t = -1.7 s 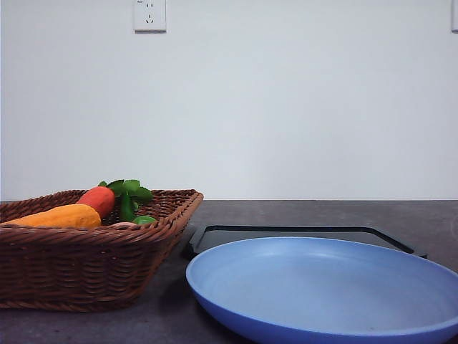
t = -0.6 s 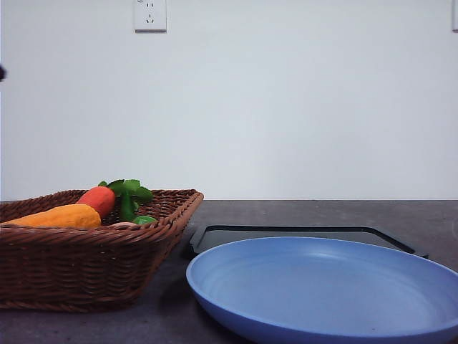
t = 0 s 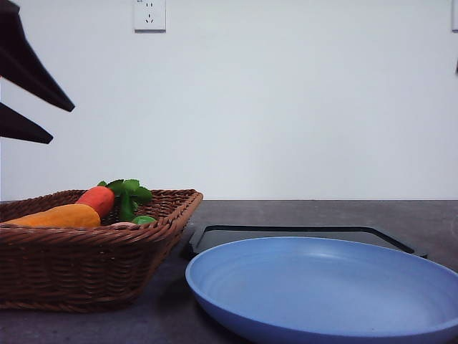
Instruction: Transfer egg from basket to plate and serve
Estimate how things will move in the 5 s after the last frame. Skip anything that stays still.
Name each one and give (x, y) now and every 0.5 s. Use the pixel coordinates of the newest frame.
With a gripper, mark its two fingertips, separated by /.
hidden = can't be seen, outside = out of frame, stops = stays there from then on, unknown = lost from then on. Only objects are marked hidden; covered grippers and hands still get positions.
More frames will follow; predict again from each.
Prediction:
blue plate: (328, 292) (327, 288) (326, 284) (373, 223) (399, 186) (401, 186) (396, 192) (372, 191) (349, 182) (348, 208) (327, 224)
brown egg: (123, 240) (123, 240) (123, 240) (123, 240) (123, 240) (121, 240) (136, 192) (216, 115) (305, 129) (308, 179) (273, 206)
robot's left gripper: (54, 135)/(72, 107) (55, 134)/(73, 107) (55, 142)/(83, 98) (79, 179)/(116, 150) (112, 244)/(152, 222) (126, 262)/(150, 250) (110, 252)/(129, 243) (245, 82)/(261, 63) (329, 165)/(353, 161) (325, 166)/(374, 157) outside
robot's right gripper: outside (405, 278)/(421, 287) (411, 269)/(411, 269) outside outside outside outside outside outside outside (414, 223)/(414, 223)

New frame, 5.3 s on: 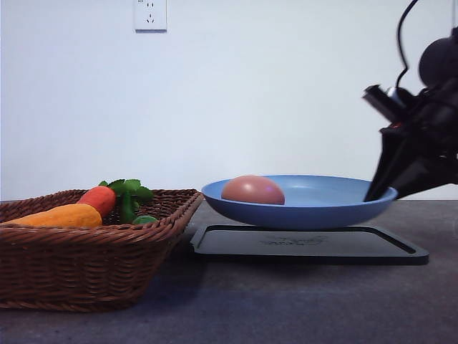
blue plate: (299, 202) (296, 226) stops
brown egg: (253, 195) (254, 221) (255, 224) stops
robot's left gripper: outside outside outside outside (79, 78)/(79, 78) (8, 106)/(8, 106) (3, 87)/(3, 87) outside outside outside outside
robot's right gripper: (367, 205)/(367, 205) (353, 230)/(353, 230) (352, 226)/(366, 236) (402, 158)/(402, 158) (395, 64)/(395, 64) (406, 108)/(406, 108) (408, 116)/(408, 116) stops

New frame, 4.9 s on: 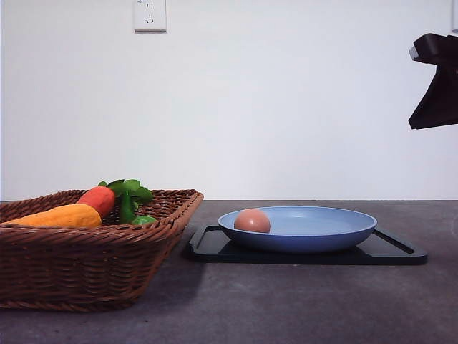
robot's right gripper: (408, 116)/(408, 116) (450, 35)/(450, 35) outside outside stops

